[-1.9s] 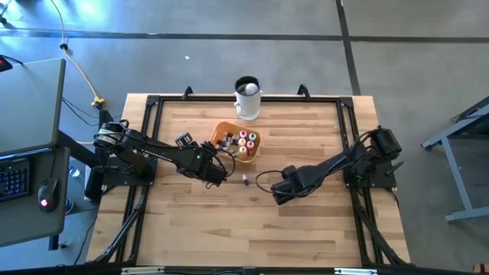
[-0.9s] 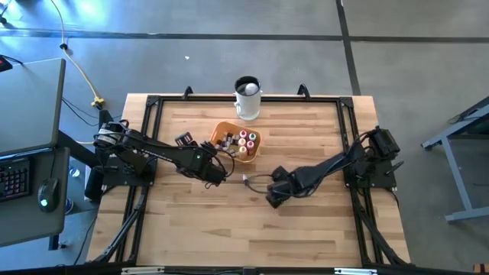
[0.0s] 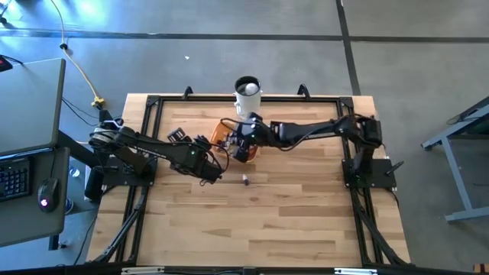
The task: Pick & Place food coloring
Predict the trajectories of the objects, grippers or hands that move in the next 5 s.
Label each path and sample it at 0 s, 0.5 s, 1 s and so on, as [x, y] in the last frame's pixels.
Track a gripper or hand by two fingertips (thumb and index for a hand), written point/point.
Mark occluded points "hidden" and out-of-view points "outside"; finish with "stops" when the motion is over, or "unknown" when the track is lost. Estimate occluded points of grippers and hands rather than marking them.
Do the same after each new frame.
robot's left gripper: [189, 140]/[193, 145] [190, 138]/[194, 144] [191, 138]/[195, 144] [191, 139]/[195, 144] [191, 139]/[195, 144] [191, 141]/[195, 146] [202, 159]/[205, 165] [244, 183]/[241, 189] [246, 176]/[242, 181] stops
robot's right gripper: [232, 138]/[234, 134] [229, 145]/[230, 141] [228, 149]/[228, 145] [225, 147]/[225, 143] [226, 148]/[226, 141] [223, 145]/[224, 137] [243, 153]/[245, 144] [276, 159]/[279, 151] [282, 159]/[287, 153] stops

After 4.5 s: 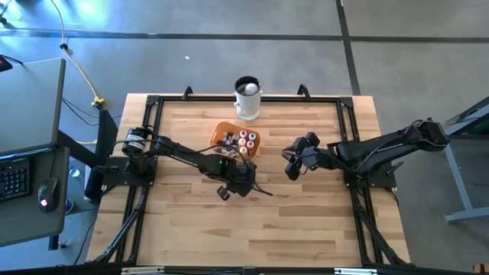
robot's left gripper: [248, 181]/[244, 185] [247, 178]/[243, 183] [233, 177]/[230, 184] [214, 173]/[217, 179] [216, 170]/[219, 176] [193, 160]/[196, 166] [191, 167]/[196, 171] [215, 173]/[219, 178] stops

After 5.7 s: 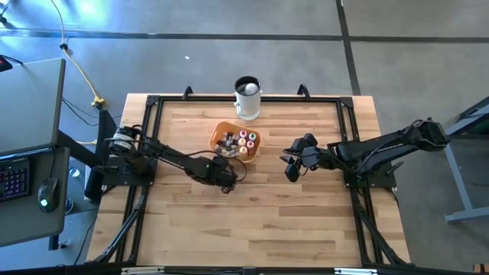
robot's left gripper: [218, 173]/[220, 175] [229, 161]/[231, 163] [223, 137]/[227, 140] [220, 137]/[224, 142] [190, 127]/[195, 133] [201, 153]/[202, 161] [194, 154]/[195, 162] stops
robot's right gripper: [280, 157]/[284, 151] [280, 157]/[284, 151] [280, 157]/[284, 151] [280, 157]/[284, 151] [302, 157]/[303, 149] [309, 158]/[308, 150] [317, 160]/[315, 152] [307, 160]/[307, 153] stops

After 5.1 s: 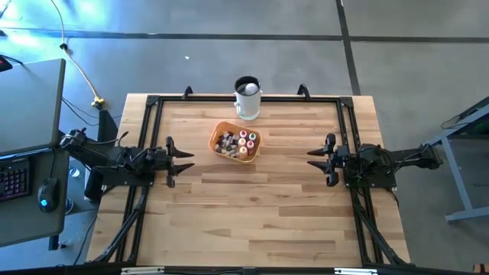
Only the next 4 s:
hand on the right: outside outside outside outside outside outside [12, 253]/[21, 250] [25, 209]/[35, 206] [42, 184]/[56, 185]

